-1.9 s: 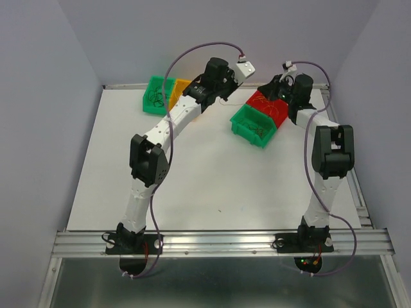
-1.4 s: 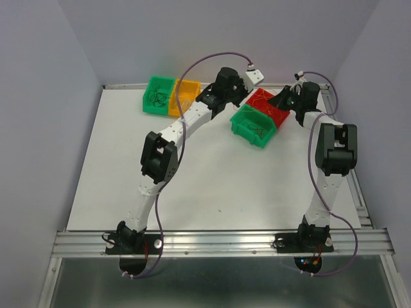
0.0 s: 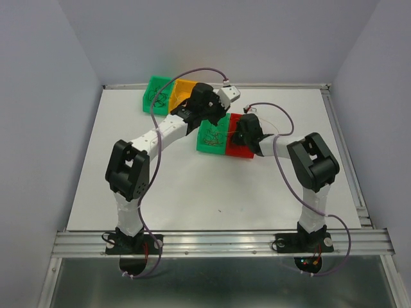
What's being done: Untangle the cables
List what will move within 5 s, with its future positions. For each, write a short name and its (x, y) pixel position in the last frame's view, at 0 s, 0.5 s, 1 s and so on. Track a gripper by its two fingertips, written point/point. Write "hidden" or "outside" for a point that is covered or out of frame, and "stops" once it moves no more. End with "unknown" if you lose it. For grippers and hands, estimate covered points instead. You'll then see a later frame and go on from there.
thin orange cables: (252, 128) (252, 129) (250, 131) (239, 135) (247, 136) (246, 137) (247, 136) (244, 137) (239, 140) (238, 139) (235, 136)
robot's left gripper: (226, 115)/(226, 115) (229, 117)/(229, 117) (231, 119)/(231, 119) (236, 121)/(236, 121) (245, 120)/(245, 120) (243, 130)/(243, 130) (241, 129)/(241, 129) (240, 129)/(241, 129) (240, 123)/(241, 124) (226, 111)/(228, 112) (225, 112)/(227, 113)
robot's right gripper: (233, 138)/(233, 138) (237, 134)/(241, 135) (238, 130)/(250, 133) (248, 122)/(263, 126) (261, 127)/(277, 132) (268, 128)/(285, 133) (273, 125)/(273, 125) (268, 115)/(268, 115) (248, 132)/(248, 132) (242, 134)/(242, 134) (236, 131)/(236, 131)

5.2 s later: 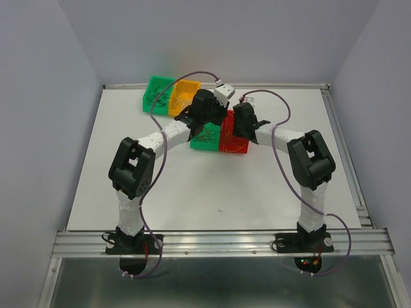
thin orange cables: (233, 134) (233, 133) (232, 133) (232, 133) (232, 132) (232, 131) (232, 130) (232, 127) stops
robot's left gripper: (225, 113)/(227, 115) (226, 100)/(233, 104) (230, 112)/(232, 113) (234, 124)/(234, 124) (235, 125)/(235, 125) (234, 125)/(234, 125) (230, 110)/(234, 113) (215, 98)/(220, 101) (205, 89)/(210, 92) (206, 90)/(211, 93) (207, 92)/(212, 96)
robot's right gripper: (237, 131)/(237, 131) (235, 130)/(235, 130) (235, 135)/(235, 135) (236, 134)/(236, 134) (236, 125)/(241, 126) (238, 130)/(247, 131) (229, 146)/(244, 145) (219, 159)/(235, 156) (226, 152)/(226, 152) (225, 136)/(225, 136) (228, 130)/(228, 130)

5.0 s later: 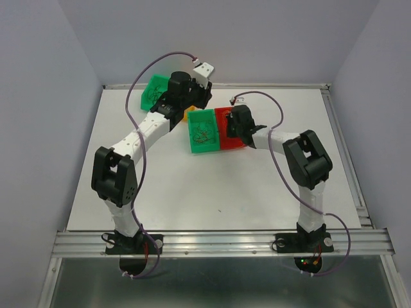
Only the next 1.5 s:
robot's left gripper: (207, 92)/(212, 96) (207, 95)/(212, 98) (189, 99)/(203, 108) (135, 134)/(158, 141)
robot's right gripper: (228, 130)/(228, 130) (223, 127)/(229, 126) (223, 127)/(239, 124) (249, 154)/(266, 152)

